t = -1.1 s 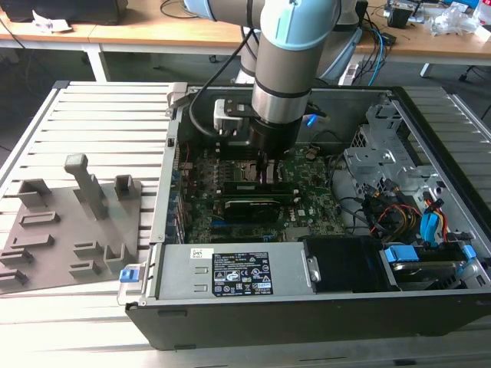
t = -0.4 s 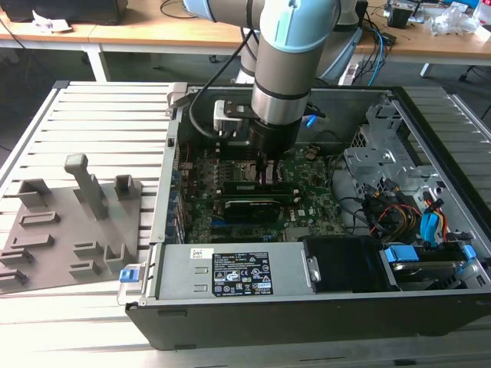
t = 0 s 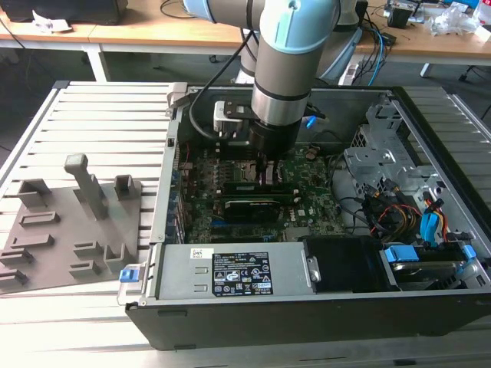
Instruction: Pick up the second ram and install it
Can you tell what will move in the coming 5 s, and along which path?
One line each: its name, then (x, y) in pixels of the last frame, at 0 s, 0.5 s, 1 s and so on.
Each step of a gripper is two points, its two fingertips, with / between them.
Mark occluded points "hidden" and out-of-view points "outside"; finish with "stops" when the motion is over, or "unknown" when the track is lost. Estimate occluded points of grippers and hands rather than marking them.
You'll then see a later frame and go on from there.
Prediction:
gripper: (259, 191)/(259, 193) (259, 191)/(259, 193) (259, 191)/(259, 193) (259, 192)/(259, 194) (259, 193)/(259, 195) (259, 184)/(260, 189) (261, 170)/(261, 170) (261, 170)/(261, 170) (261, 169)/(261, 170) (274, 174)/(274, 174) (286, 182)/(286, 183)

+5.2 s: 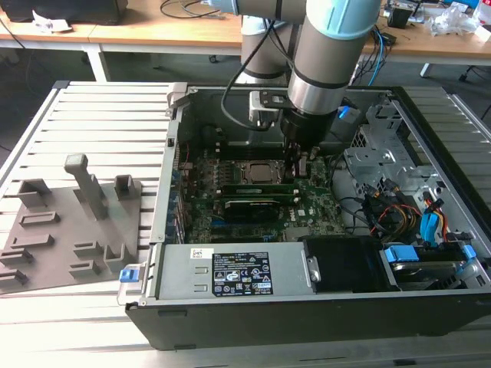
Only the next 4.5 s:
gripper: (286, 185)/(286, 185) (285, 189)/(285, 189) (282, 186)/(282, 187) (268, 187)/(268, 187) (248, 187)/(248, 188) (241, 189)/(241, 189) (240, 190)/(240, 190) (246, 187)/(246, 187) (260, 186)/(260, 186) (262, 175)/(262, 175)

